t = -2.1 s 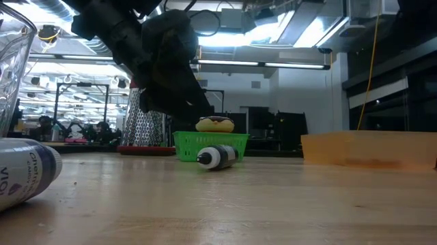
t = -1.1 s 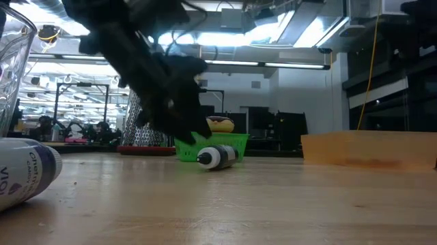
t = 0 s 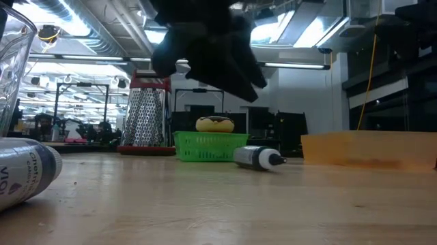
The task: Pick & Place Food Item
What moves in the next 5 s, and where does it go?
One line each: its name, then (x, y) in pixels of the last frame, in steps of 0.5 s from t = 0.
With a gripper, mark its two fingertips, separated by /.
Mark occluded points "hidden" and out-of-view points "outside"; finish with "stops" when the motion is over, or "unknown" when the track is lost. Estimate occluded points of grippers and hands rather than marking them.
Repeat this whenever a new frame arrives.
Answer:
small squeeze bottle with black label: (258, 158) (258, 158) (259, 158) (255, 157) (248, 143) (242, 88) hidden hidden hidden hidden hidden
robot's left gripper: (262, 89)/(254, 101) (267, 93)/(252, 107) (273, 136)/(255, 151) (278, 169)/(257, 182) (273, 173)/(264, 181) (276, 55)/(270, 58) outside outside outside outside outside
robot's right gripper: (401, 10)/(377, 28) outside/(388, 18) (425, 3)/(390, 27) (427, 3)/(391, 28) (427, 2)/(391, 26) (427, 2)/(391, 26) (427, 2)/(391, 26) (427, 0)/(391, 25) outside/(390, 24) stops

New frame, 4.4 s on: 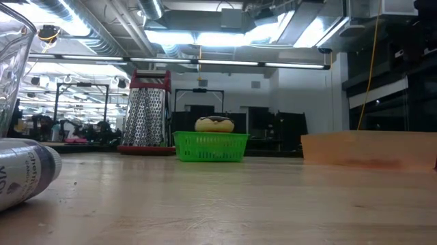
violet food coloring bottle: (20, 173) (20, 173) (20, 173) (18, 171) (18, 171) (17, 171) (23, 173) (28, 175) (27, 174) (25, 173) (29, 175)
clear plastic pitcher: (10, 78) (10, 78) (10, 78) (1, 42) (1, 39) hidden hidden hidden hidden hidden hidden
robot's left gripper: outside outside outside (64, 121)/outside (44, 131)/outside (24, 145)/outside (75, 144)/outside (181, 116)/(131, 119) (94, 110)/(12, 100) (16, 134)/(14, 134) outside

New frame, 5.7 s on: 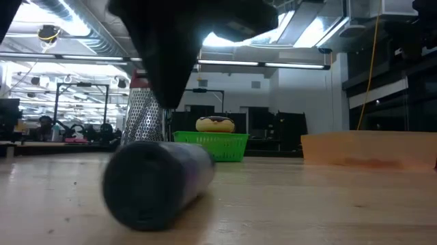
violet food coloring bottle: (160, 182) (180, 183) (200, 184) (224, 180) (250, 173) hidden hidden hidden hidden hidden hidden
robot's left gripper: (167, 113)/(166, 113) (235, 82)/(201, 88) (264, 138)/(193, 150) (258, 161)/(188, 170) (252, 194)/(196, 203) (242, 92)/(221, 94) outside outside outside outside outside

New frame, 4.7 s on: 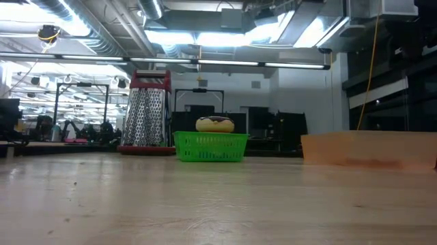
robot's left gripper: outside outside outside outside outside outside outside outside outside (49, 28)/(4, 13) (77, 58)/(44, 50)
robot's right gripper: outside/(389, 21) outside/(389, 22) outside/(389, 21) outside outside outside outside outside outside outside outside

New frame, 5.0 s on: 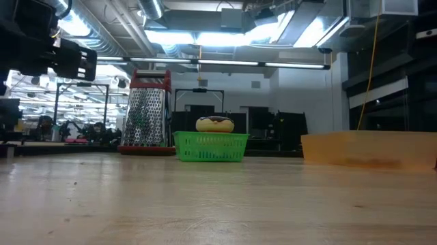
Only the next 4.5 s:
robot's left gripper: (77, 58)/(44, 50) (86, 58)/(56, 50) (97, 62)/(73, 56) (120, 79)/(108, 74) (130, 77)/(127, 73) (125, 96)/(122, 91) stops
robot's right gripper: outside outside (373, 60)/(352, 68) (349, 77)/(336, 82) (342, 73)/(333, 76) stops

